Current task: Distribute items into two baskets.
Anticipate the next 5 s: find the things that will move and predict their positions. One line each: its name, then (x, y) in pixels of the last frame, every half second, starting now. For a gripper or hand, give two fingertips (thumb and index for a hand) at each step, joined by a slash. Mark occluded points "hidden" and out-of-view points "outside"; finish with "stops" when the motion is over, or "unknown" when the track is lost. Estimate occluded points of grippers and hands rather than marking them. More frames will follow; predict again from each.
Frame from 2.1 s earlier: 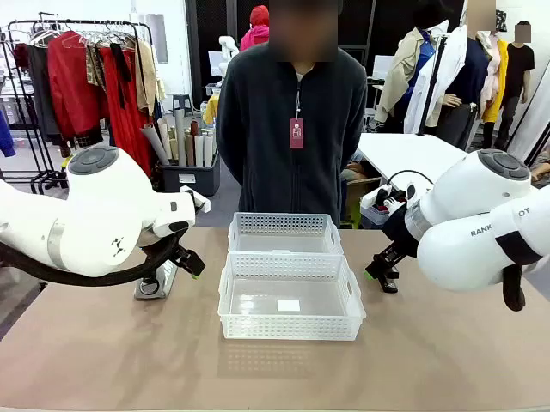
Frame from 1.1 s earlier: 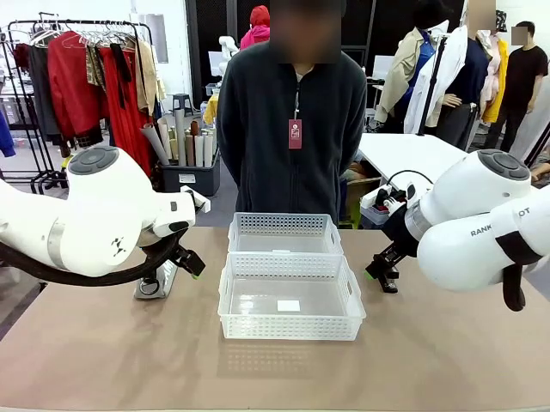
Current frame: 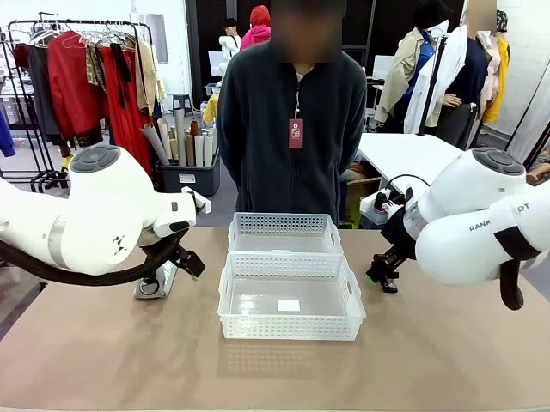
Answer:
hand on the left: outside outside outside outside outside outside outside (229, 225)/(225, 230) (230, 221)/(225, 227) (209, 203)/(195, 216) (193, 190)/(171, 208)
robot's left gripper: (197, 276)/(169, 259) (197, 274)/(168, 259) (205, 237)/(175, 233) (207, 234)/(177, 231) (229, 230)/(202, 241) (231, 164)/(215, 192) (217, 125)/(207, 159) (202, 110)/(199, 148) stops
robot's right gripper: (393, 264)/(368, 281) (386, 261)/(360, 271) (382, 245)/(357, 242) (379, 242)/(355, 236) (364, 240)/(343, 219) (354, 183)/(345, 140) (363, 148)/(363, 101) (378, 146)/(381, 101) (382, 144)/(385, 100) stops

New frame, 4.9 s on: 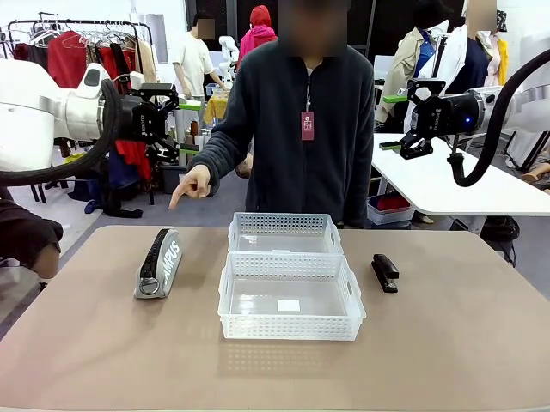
hand on the left: (192, 190)/(170, 208) (194, 191)/(173, 209) (197, 191)/(179, 212) (197, 191)/(180, 213) (198, 191)/(179, 212) (199, 190)/(180, 211) (199, 190)/(180, 210) (199, 189)/(180, 209) (199, 190)/(179, 210) stops
robot's left gripper: (201, 109)/(200, 147) (201, 109)/(200, 147) (201, 109)/(200, 147) (201, 109)/(200, 147) (203, 139)/(186, 167) (178, 183)/(150, 184) (178, 189)/(149, 189) (177, 197)/(148, 196) (166, 227)/(137, 220) (167, 246)/(138, 239) (175, 252)/(144, 247)

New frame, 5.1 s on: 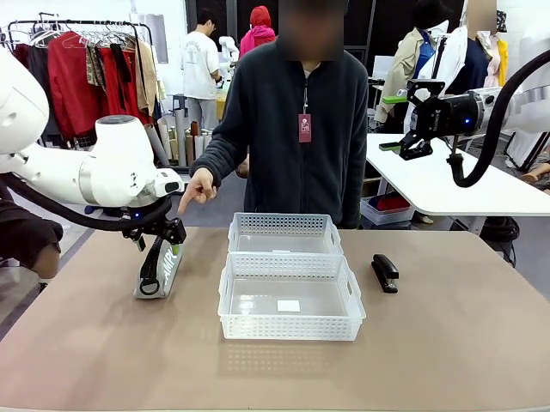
gray CAMPUS pencil case: (159, 264) (159, 264) (159, 267) (161, 238) (156, 191) (151, 145) (150, 136) stops
hand on the left: (198, 194)/(180, 215) (197, 195)/(179, 215) (221, 191)/(211, 194) (240, 220)/(234, 225) outside outside outside (234, 223)/(229, 228) (239, 205)/(233, 213) (263, 181)/(253, 191) (271, 193)/(264, 218)
robot's left gripper: (176, 252)/(144, 248) (171, 253)/(149, 251) (161, 255)/(156, 254) (162, 224)/(158, 224) (162, 156)/(158, 156) (152, 124)/(147, 123) stops

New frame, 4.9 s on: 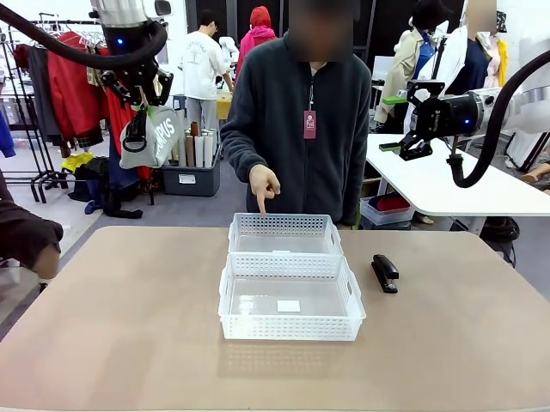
gray CAMPUS pencil case: (150, 137) (150, 137) (150, 137) (150, 139) (153, 142) (162, 144) (178, 150) (205, 158) (226, 172) (246, 183) (246, 195)
hand on the left: (272, 193)/(264, 217) (271, 195)/(263, 219) (271, 192)/(262, 217) (271, 189)/(262, 215) (268, 190)/(261, 215) (267, 190)/(259, 215) (265, 189)/(256, 215) (265, 190)/(255, 215) (272, 196)/(258, 193) (242, 211)/(237, 217) outside
hand on the right: outside outside outside outside outside outside outside outside (339, 229)/(346, 235) (331, 163)/(346, 170) (313, 162)/(344, 145)
robot's left gripper: (151, 121)/(147, 121) (151, 121)/(147, 121) (151, 121)/(147, 121) (152, 122)/(147, 122) (157, 126)/(153, 125) (163, 129)/(160, 129) (178, 135)/(175, 134) (204, 145)/(202, 144) (225, 160)/(223, 159) (244, 172)/(243, 171) (244, 184)/(243, 183)

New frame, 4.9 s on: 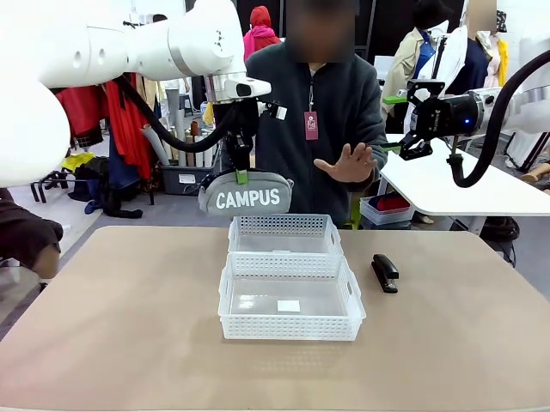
gray CAMPUS pencil case: (246, 194) (246, 196) (245, 196) (245, 197) (245, 197) (245, 197) (246, 197) (259, 212) (269, 221) (274, 229) (282, 238)
hand on the right: (315, 161)/(346, 145) (312, 160)/(339, 149) (313, 155)/(333, 154) (314, 157)/(327, 164) (312, 181)/(318, 196) (312, 197)/(314, 219) (315, 197)/(317, 219) (316, 196)/(320, 218) (318, 194)/(323, 217) stops
robot's left gripper: (244, 183)/(243, 182) (244, 185)/(243, 184) (244, 186)/(243, 185) (244, 186)/(243, 185) (244, 186)/(243, 185) (244, 186)/(243, 185) (244, 186)/(244, 185) (257, 201)/(256, 200) (268, 209)/(268, 207) (272, 217)/(271, 216) (279, 227)/(279, 226)

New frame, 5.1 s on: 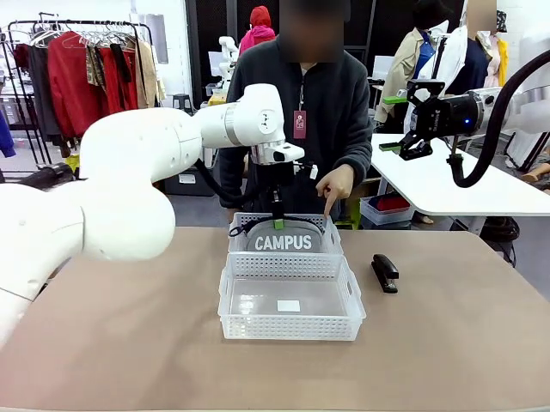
hand on the right: (320, 195)/(326, 218) (326, 191)/(331, 213) (329, 185)/(333, 191) (343, 227)/(348, 233) (339, 229)/(345, 235) (339, 230)/(345, 236) outside outside outside outside outside
robot's left gripper: (280, 229)/(280, 227) (284, 235)/(284, 233) (284, 237)/(284, 235) (284, 238)/(283, 232) (284, 232)/(282, 220) (282, 217)/(280, 204) (282, 211)/(277, 199) (279, 212)/(275, 199) (258, 195)/(250, 184) (237, 177)/(226, 169) (217, 166)/(199, 159)

